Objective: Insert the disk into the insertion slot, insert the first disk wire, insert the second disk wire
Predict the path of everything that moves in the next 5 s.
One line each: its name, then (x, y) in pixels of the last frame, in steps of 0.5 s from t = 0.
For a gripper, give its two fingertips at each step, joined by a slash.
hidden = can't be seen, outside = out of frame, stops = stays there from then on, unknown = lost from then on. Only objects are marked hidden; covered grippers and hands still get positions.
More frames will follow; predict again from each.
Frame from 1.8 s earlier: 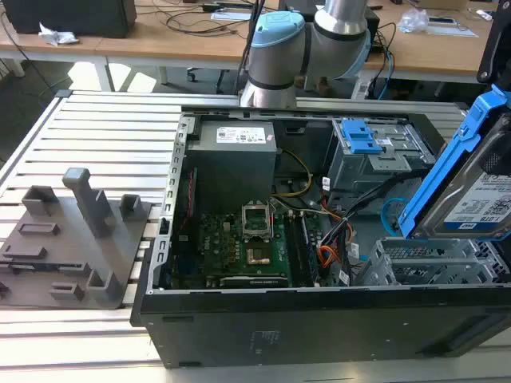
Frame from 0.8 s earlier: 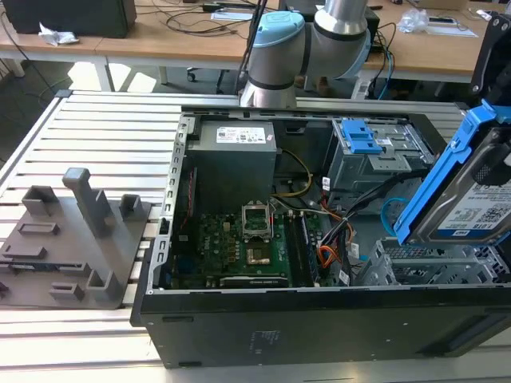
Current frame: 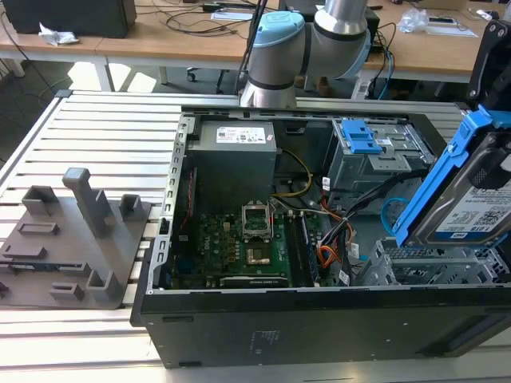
hard disk in blue caddy: (485, 185) (479, 191) (476, 193) (473, 197) (470, 201) (470, 201) (470, 201) (470, 202) (467, 204) (464, 207) (460, 211)
gripper: (464, 161)/(481, 182) (460, 167)/(476, 189) (458, 171)/(473, 192) (455, 175)/(469, 197) (452, 180)/(467, 201) (454, 177)/(468, 198) (453, 179)/(467, 200) (451, 181)/(464, 201) (448, 184)/(461, 204) (446, 186)/(459, 206) (440, 195)/(453, 215)

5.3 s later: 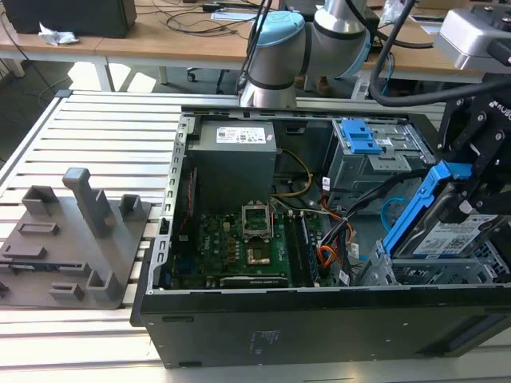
hard disk in blue caddy: (457, 214) (456, 216) (455, 217) (410, 271) stops
gripper: (438, 199)/(450, 218) (436, 202)/(447, 222) (435, 204)/(446, 224) (433, 201)/(448, 226) (434, 202)/(447, 226) (440, 214)/(440, 214) (440, 214)/(440, 214) (441, 216)/(442, 217) (439, 220)/(439, 220) (437, 222)/(437, 223) (436, 224)/(436, 225)

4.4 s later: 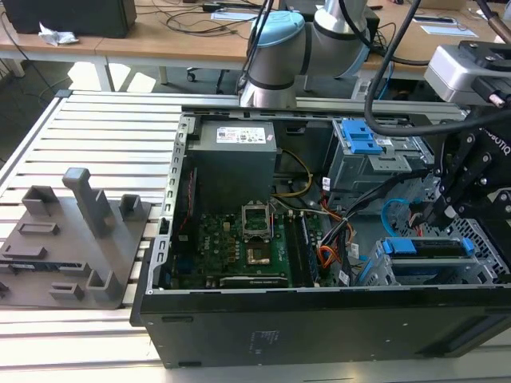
gripper: (438, 222)/(438, 222) (436, 224)/(436, 224) (435, 226)/(435, 227) (433, 228)/(434, 228) (433, 228)/(433, 228) (433, 228)/(433, 229) (432, 226)/(435, 231) (427, 216)/(435, 230) (423, 207)/(431, 221) (421, 202)/(428, 215) (421, 201)/(428, 214)

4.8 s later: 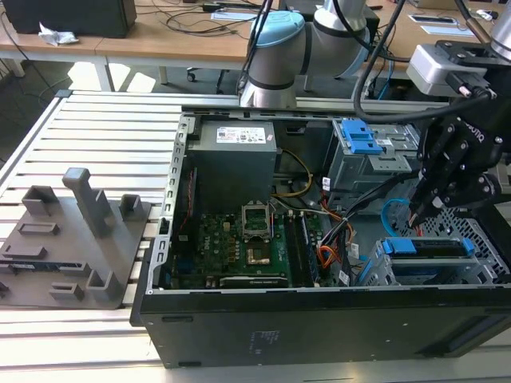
gripper: (421, 201)/(428, 214) (424, 199)/(431, 212) (422, 193)/(429, 206) (420, 190)/(427, 203) (418, 191)/(425, 203) (424, 189)/(431, 201) (433, 195)/(441, 207) (432, 196)/(440, 208) (430, 198)/(437, 209) stops

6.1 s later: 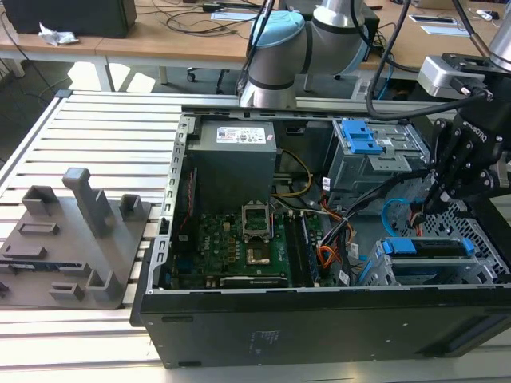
multicoloured disk power wire with black connector: (418, 219) (419, 219) (421, 218) (423, 219) (425, 220) (428, 223) (431, 228) (433, 231) stops
gripper: (435, 205)/(437, 209) (440, 204)/(443, 209) (440, 204)/(443, 209) (441, 206)/(444, 210) (444, 211)/(446, 215) (447, 218)/(449, 222) (451, 228)/(454, 232) (452, 231)/(454, 236) stops

